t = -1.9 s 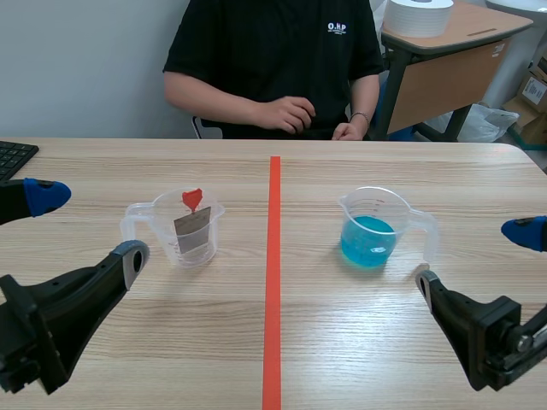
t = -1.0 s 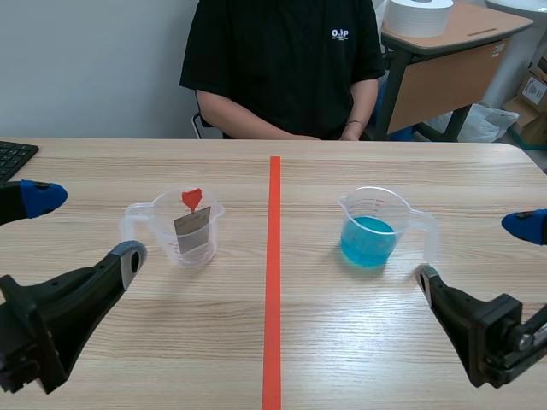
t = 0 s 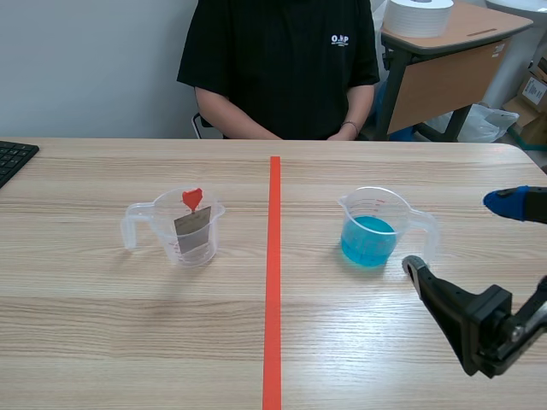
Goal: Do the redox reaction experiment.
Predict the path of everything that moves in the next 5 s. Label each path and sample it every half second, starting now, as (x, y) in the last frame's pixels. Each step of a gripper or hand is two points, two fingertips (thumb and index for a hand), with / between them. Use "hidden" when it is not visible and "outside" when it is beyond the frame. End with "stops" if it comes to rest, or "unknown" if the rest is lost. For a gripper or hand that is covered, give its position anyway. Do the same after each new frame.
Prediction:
metal strip with red tab: (193, 225) (193, 225) (193, 225) (193, 225) (193, 225) (193, 225) (196, 214) (197, 190) (222, 151) (262, 107) (358, 94)
robot's right gripper: (409, 264)/(481, 205) (349, 243)/(409, 167) (279, 235)/(327, 145) (226, 229)/(264, 150) (178, 228)/(204, 146) (180, 211)/(196, 159) (192, 177)/(193, 174) (190, 137)/(191, 135) (205, 60)/(207, 58) outside outside

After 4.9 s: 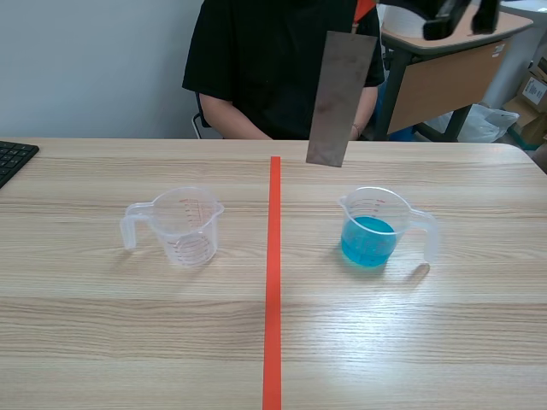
metal strip with red tab: (342, 91) (421, 107) (399, 115) (394, 121) stops
robot's left gripper: outside outside outside outside outside (118, 218)/(118, 218) (270, 166)/(270, 166) (304, 162)/(304, 162) (345, 170)/(345, 170) (341, 165)/(341, 165) (341, 165)/(341, 165)
robot's right gripper: outside (454, 2)/(455, 1) (444, 3)/(445, 1) (423, 23)/(424, 21) (426, 28)/(427, 27) stops

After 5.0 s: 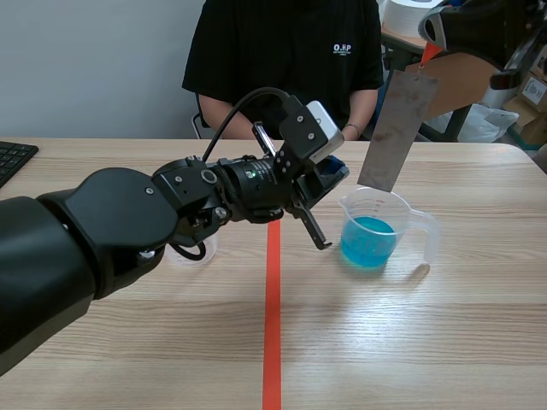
metal strip with red tab: (398, 123) (398, 123) (399, 125) (402, 129) (406, 139) (397, 166) (385, 192) (383, 198) stops
robot's left gripper: (341, 165)/(341, 165) (340, 167)/(340, 167) (303, 166)/(303, 166) (122, 164)/(122, 164) outside outside outside outside stops
robot's right gripper: (428, 27)/(430, 26) (428, 27)/(430, 26) (428, 27)/(430, 26) (430, 35)/(432, 33) (440, 49)/(441, 48) (420, 90)/(421, 89) (399, 132)/(400, 131) (395, 140)/(396, 139) stops

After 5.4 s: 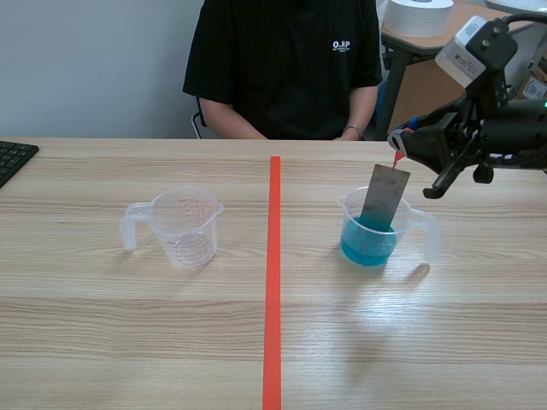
metal strip with red tab: (383, 198) (382, 179) (391, 148) (413, 122) (422, 117) stops
hand on the right: (332, 143)/(336, 151) (331, 58)/(329, 66) (327, 0)/(322, 3) outside outside outside (347, 145)/(351, 154) (334, 143)/(339, 151) stops
robot's left gripper: outside outside outside outside outside outside (127, 215)/(127, 215) (248, 201)/(248, 201) (291, 185)/(291, 185) (340, 184)/(340, 184) (336, 171)/(336, 171)
robot's right gripper: (394, 140)/(395, 139) (400, 107)/(401, 106) (416, 54)/(418, 53) (455, 8)/(457, 7) (465, 2)/(466, 1) stops

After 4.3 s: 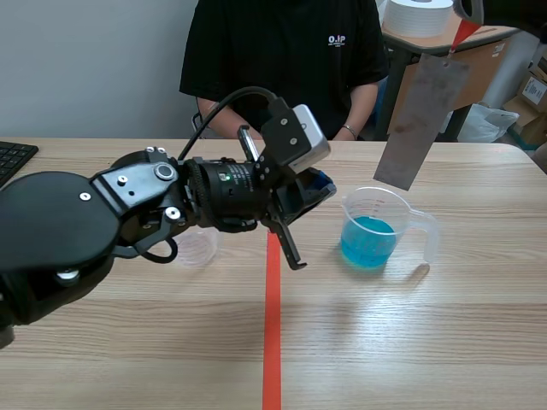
metal strip with red tab: (423, 114) (423, 114) (423, 114) (423, 114) (423, 114) (423, 114) (423, 113) (422, 108) (424, 118) (420, 124) (414, 132)
robot's left gripper: (327, 184)/(327, 184) (341, 177)/(341, 177) (337, 172)/(337, 172) (345, 169)/(345, 169) (354, 171)/(354, 171) (354, 171)/(354, 171) (275, 186)/(275, 186) (73, 280)/(73, 280) outside outside outside
robot's right gripper: (465, 2)/(466, 0) (465, 2)/(466, 0) (465, 2)/(466, 0) (465, 2)/(466, 0) (465, 2)/(466, 0) (465, 2)/(466, 0) (465, 2)/(466, 0) outside (464, 8)/(466, 7) (457, 23)/(459, 22) (444, 42)/(446, 41)

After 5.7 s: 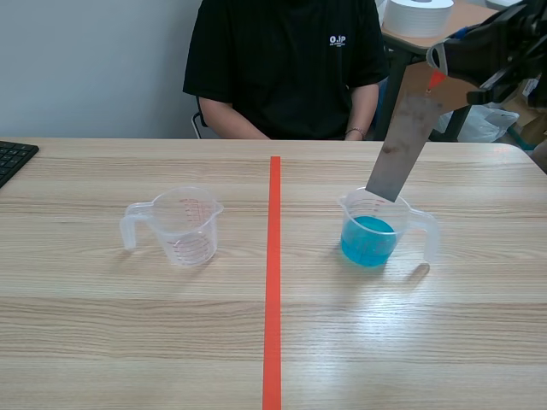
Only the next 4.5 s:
metal strip with red tab: (405, 142) (398, 163) (392, 184) (389, 192) (388, 191) (388, 191) (389, 181) (390, 170) (391, 159) (403, 132)
robot's right gripper: (434, 58)/(436, 57) (416, 107)/(417, 106) (403, 136)/(405, 135) (399, 138)/(400, 137) (399, 138)/(400, 137) (399, 138)/(400, 137) (399, 137)/(400, 136) (391, 123)/(393, 122) (413, 72)/(415, 70) (435, 27)/(437, 26)

